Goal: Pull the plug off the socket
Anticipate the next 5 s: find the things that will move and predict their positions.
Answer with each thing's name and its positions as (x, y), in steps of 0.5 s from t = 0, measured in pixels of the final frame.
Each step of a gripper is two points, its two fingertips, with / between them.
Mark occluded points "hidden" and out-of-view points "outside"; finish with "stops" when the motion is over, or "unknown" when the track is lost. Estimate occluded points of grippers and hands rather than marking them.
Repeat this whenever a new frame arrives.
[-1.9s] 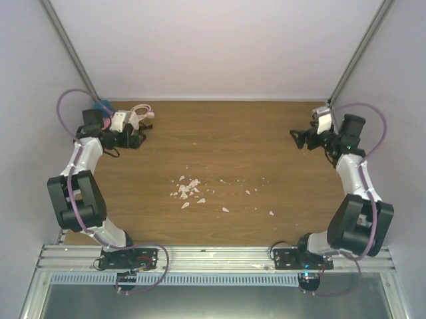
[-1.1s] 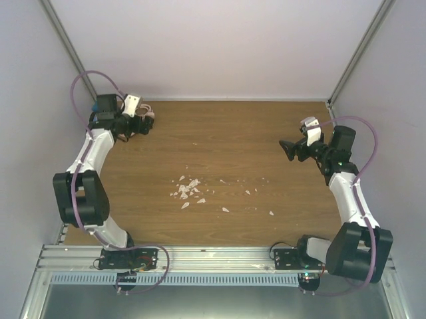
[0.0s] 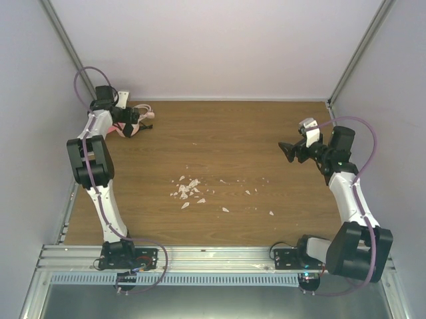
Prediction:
pink triangular socket: (106, 124) (106, 124) (107, 124) (112, 124) (139, 129) (168, 142) (195, 154) (203, 161) stops
round pink socket with coiled cord: (128, 126) (128, 126) (128, 126) (133, 128) (158, 139) (187, 158) (204, 176) (206, 183) stops
dark blue cube adapter: hidden hidden (102, 108) (107, 108) (137, 113) (171, 126) (201, 140) (212, 148) stops
light blue plug adapter: hidden hidden hidden (99, 126) hidden (162, 141) (181, 148) (190, 152) stops
white cube plug adapter: (131, 122) (131, 122) (132, 122) (136, 125) (161, 136) (189, 155) (207, 175) (209, 182) stops
black power plug with cable: (128, 131) (128, 131) (128, 131) (133, 134) (156, 146) (180, 165) (194, 182) (195, 187) stops
robot's left gripper: (121, 113)/(139, 115) (124, 115)/(137, 116) (124, 116)/(139, 118) (129, 117)/(142, 121) (158, 129)/(170, 135) (187, 149)/(197, 159) (208, 170)/(214, 183) (209, 175)/(212, 193) (190, 165)/(195, 186) (185, 179)/(189, 199) (186, 181)/(189, 199)
robot's right gripper: (279, 144)/(299, 131) (279, 144)/(298, 131) (279, 144)/(298, 131) (279, 144)/(298, 131) (280, 144)/(299, 131) (281, 145)/(300, 132) (281, 146)/(299, 132) (276, 152)/(291, 134) (251, 163)/(261, 140) (219, 181)/(218, 155) (208, 191)/(203, 168)

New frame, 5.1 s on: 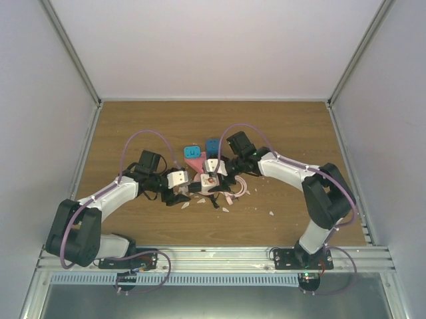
round pink socket with coiled cord: (206, 184) (206, 184) (207, 184) (208, 185) (209, 184) (207, 184) (205, 182) (204, 181) (203, 180) (204, 178) (208, 175)
dark blue cube adapter: (213, 149) (213, 149) (213, 149) (216, 150) (216, 149) (215, 148) (214, 147) (213, 146) (213, 145) (214, 143) (218, 141)
light blue plug adapter: (192, 152) (192, 152) (192, 152) (194, 152) (195, 152) (194, 151) (192, 149) (191, 148) (191, 147) (193, 145) (197, 143)
white cube plug adapter: (209, 183) (209, 183) (209, 183) (211, 183) (211, 183) (210, 182) (208, 180) (207, 179) (206, 178) (207, 177) (211, 174)
black power plug with cable: (194, 187) (194, 187) (195, 188) (197, 188) (197, 187) (196, 186) (193, 184) (192, 182) (192, 181) (188, 179) (182, 175)
robot's left gripper: (187, 181)/(190, 199) (189, 180)/(191, 197) (190, 183)/(192, 197) (196, 185)/(197, 192) (195, 184)/(195, 191) (193, 183)/(194, 189) (192, 182)/(193, 188) (190, 181)/(191, 187) (190, 180)/(191, 186) (187, 177)/(187, 183) (180, 173)/(180, 179)
robot's right gripper: (209, 191)/(203, 169) (208, 190)/(205, 175) (208, 190)/(205, 176) (211, 189)/(209, 176) (211, 189)/(209, 175) (210, 187)/(208, 174) (209, 187)/(207, 173) (207, 185)/(205, 172) (207, 185)/(206, 171) (206, 183)/(204, 170) (210, 180)/(210, 167)

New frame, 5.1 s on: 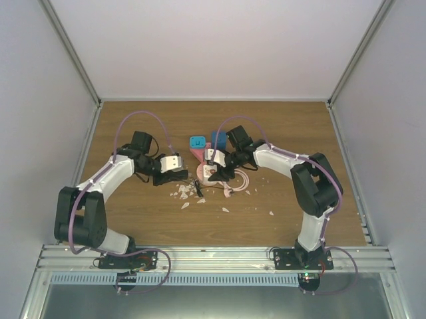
black power plug with cable: (182, 175) (176, 168) (161, 150) (141, 116) (129, 103) (117, 106) (139, 122) (147, 123) (155, 128) (156, 128) hidden
robot's left gripper: (180, 172)/(180, 179) (173, 167)/(174, 174) (157, 148)/(160, 155) (137, 115)/(142, 119) (125, 101)/(131, 103) (109, 94)/(116, 98) (134, 114)/(139, 118) (142, 118)/(148, 122) (144, 118)/(157, 128) (158, 121)/(171, 137) (194, 144)/(197, 162)
robot's right gripper: (210, 180)/(210, 167) (212, 180)/(212, 167) (215, 187)/(215, 168) (216, 185)/(217, 162) (217, 180)/(218, 156) (219, 181)/(220, 157) (219, 182)/(221, 159) (220, 183)/(221, 159) (221, 183)/(222, 160) (222, 182)/(223, 158) (224, 185)/(224, 162)

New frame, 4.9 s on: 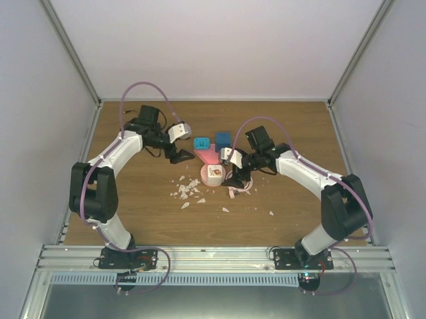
pink triangular socket: (212, 154) (212, 154) (212, 154) (212, 157) (213, 161) (213, 165) (211, 166) (210, 167) (205, 168) (197, 169) (195, 170)
round pink socket with coiled cord: (213, 175) (213, 175) (213, 175) (212, 178) (211, 183) (210, 187) (208, 188) (207, 189) (203, 190) (196, 192) (194, 193)
dark blue cube adapter: (223, 142) (223, 142) (222, 142) (222, 145) (222, 150) (222, 154) (221, 155) (220, 156) (215, 156) (207, 158) (205, 158)
light blue plug adapter: (202, 144) (202, 144) (201, 144) (201, 146) (202, 150) (202, 153) (201, 154) (199, 155) (194, 157) (186, 158) (184, 159)
white cube plug adapter: (215, 174) (215, 174) (215, 175) (213, 179) (211, 184) (208, 189) (207, 190) (206, 191) (203, 192) (196, 193) (194, 195)
robot's left gripper: (190, 138)/(194, 157) (211, 159)/(211, 179) (217, 166)/(217, 186) (215, 169)/(216, 185) (212, 177)/(211, 191) (210, 182)/(208, 196) (209, 184)/(206, 198) (208, 183)/(206, 201) (202, 184)/(202, 198) (197, 185)/(197, 199) (196, 189)/(195, 204)
robot's right gripper: (222, 184)/(223, 161) (232, 175)/(234, 154) (233, 171)/(237, 153) (233, 169)/(236, 156) (232, 169)/(235, 160) (220, 177)/(221, 174) (215, 186)/(216, 183) (212, 186)/(212, 184) (207, 187)/(207, 185) (201, 188)/(202, 185) (200, 190)/(200, 187)

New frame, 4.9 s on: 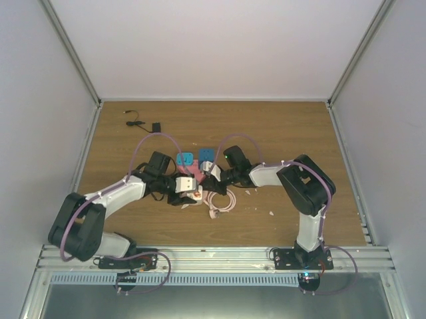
pink triangular socket: (196, 169) (193, 170) (191, 171) (190, 172) (188, 173) (187, 173) stops
dark blue cube adapter: (206, 158) (203, 159) (200, 159) (199, 159) (198, 159) stops
light blue plug adapter: (184, 159) (182, 160) (179, 161) (178, 161) stops
white cube plug adapter: (194, 195) (193, 195) (191, 195) (190, 194) (190, 193) (180, 182) (167, 167) (146, 143) (127, 135) hidden hidden
robot's left gripper: (196, 187)/(196, 202) (196, 188)/(196, 202) (194, 187)/(193, 201) (192, 188)/(192, 202) (192, 187)/(193, 200) (196, 186)/(194, 202) (182, 175)/(182, 191) (144, 136)/(149, 149) (124, 129)/(131, 140) (117, 133)/(122, 145) (119, 130)/(124, 147)

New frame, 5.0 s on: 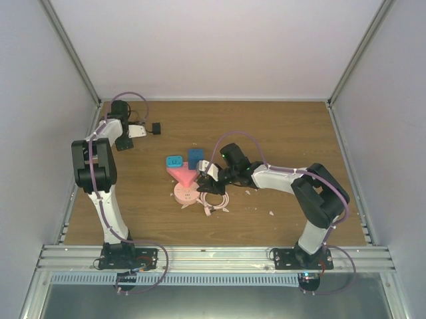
pink triangular socket: (185, 173) (185, 173) (185, 173) (185, 173) (187, 173) (194, 172) (208, 173) (217, 175) stops
round pink socket with coiled cord: (187, 193) (187, 193) (187, 193) hidden hidden hidden hidden (230, 161) stops
dark blue cube adapter: (195, 159) (195, 159) (195, 159) (195, 159) (197, 158) (202, 156) (199, 159) (200, 169) stops
light blue plug adapter: (174, 161) (174, 161) (174, 161) (174, 161) (176, 162) (181, 163) (194, 179) (213, 187) (217, 187) stops
robot's left gripper: (119, 130)/(125, 147) (125, 127)/(133, 147) (141, 133)/(152, 150) (146, 145)/(158, 158) (143, 151)/(156, 163) (145, 151)/(156, 162) (149, 150)/(160, 162) (160, 152)/(168, 165) (183, 158)/(187, 179) (198, 159)/(195, 185) (209, 167)/(203, 192)
robot's right gripper: (197, 190)/(198, 183) (199, 191)/(200, 180) (201, 191)/(202, 173) (178, 208)/(175, 186) (171, 207)/(169, 188) (182, 205)/(181, 187) (209, 205)/(211, 187) (227, 194)/(231, 177) (229, 188)/(233, 170) (231, 179)/(238, 167) (228, 183)/(235, 178)

